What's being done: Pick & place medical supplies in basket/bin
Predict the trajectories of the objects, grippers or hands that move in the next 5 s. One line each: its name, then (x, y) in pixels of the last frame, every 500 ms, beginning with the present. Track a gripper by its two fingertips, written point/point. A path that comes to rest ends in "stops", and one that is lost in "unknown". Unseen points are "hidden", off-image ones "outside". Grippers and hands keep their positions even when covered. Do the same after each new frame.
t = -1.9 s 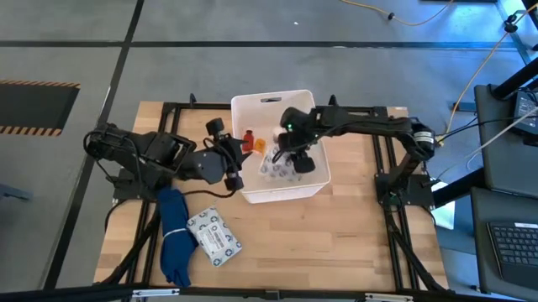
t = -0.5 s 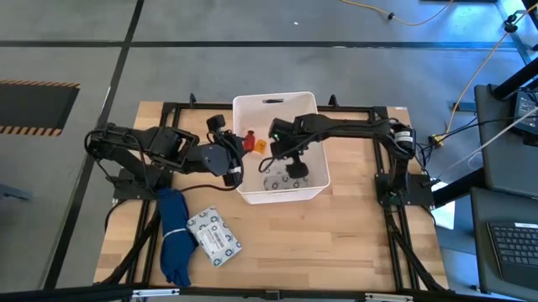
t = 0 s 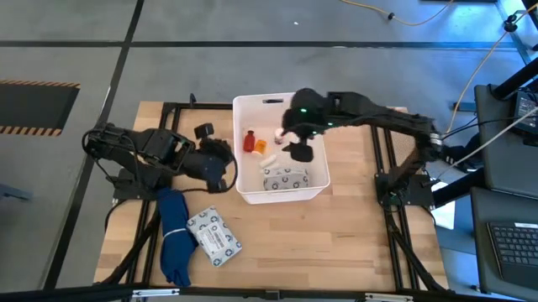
white patterned packet with label: (214, 237) (214, 237) (214, 237) (219, 247) (240, 252) (257, 253) (272, 254) (278, 253) (280, 251) (280, 254) (279, 256)
robot's left gripper: (230, 150)/(233, 159) (220, 185)/(223, 195) (215, 226)/(215, 226) (209, 243)/(209, 243) (231, 250)/(231, 250) (251, 256)/(251, 256) (265, 251)/(265, 251) (271, 247)/(271, 247) (273, 245)/(273, 245) (273, 247)/(273, 247) (273, 249)/(273, 249)
robot's right gripper: (283, 151)/(284, 132) (326, 145)/(332, 128) (336, 166)/(339, 150) (339, 186)/(337, 169) (330, 206)/(330, 192) (316, 222)/(320, 210) (303, 243)/(311, 235) (294, 250)/(300, 244) (285, 250)/(293, 245) (281, 249)/(288, 245) (284, 248)/(286, 246)

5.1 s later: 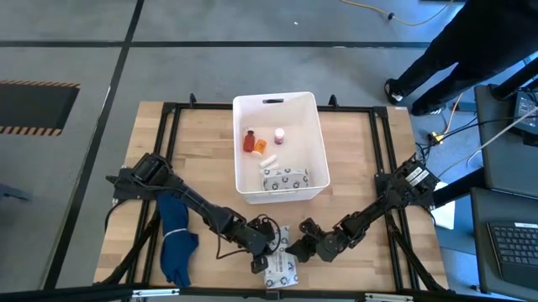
white patterned packet with label: (279, 257) (276, 254) (272, 258) (279, 196) (287, 141) (288, 146) (285, 168) (288, 176) stops
robot's left gripper: (273, 249)/(273, 250) (275, 242)/(276, 248) (270, 232)/(268, 241) (247, 223)/(243, 232) (230, 198)/(229, 208) (231, 184)/(232, 193) (233, 181)/(233, 189) (233, 181)/(233, 189) (233, 182)/(233, 190) (222, 165)/(225, 171) (225, 169)/(225, 175)
robot's right gripper: (284, 248)/(286, 246) (283, 247)/(286, 245) (283, 247)/(284, 245) (286, 201)/(285, 198) (301, 132)/(302, 129) (296, 136)/(296, 133) (285, 166)/(284, 163) (284, 173)/(283, 171) (284, 172)/(281, 163) (283, 142)/(282, 128) (325, 179)/(322, 164)

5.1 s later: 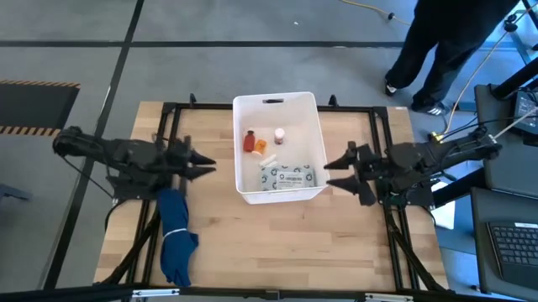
robot's left gripper: (219, 165)/(219, 171) (199, 158)/(199, 163) (206, 162)/(206, 166) (206, 157)/(206, 161) (206, 157)/(207, 161) (210, 159)/(211, 163) (209, 153)/(210, 157) stops
robot's right gripper: (327, 182)/(325, 168) (341, 187)/(337, 172) (361, 191)/(353, 178) (350, 178)/(347, 164) (342, 173)/(340, 160) stops

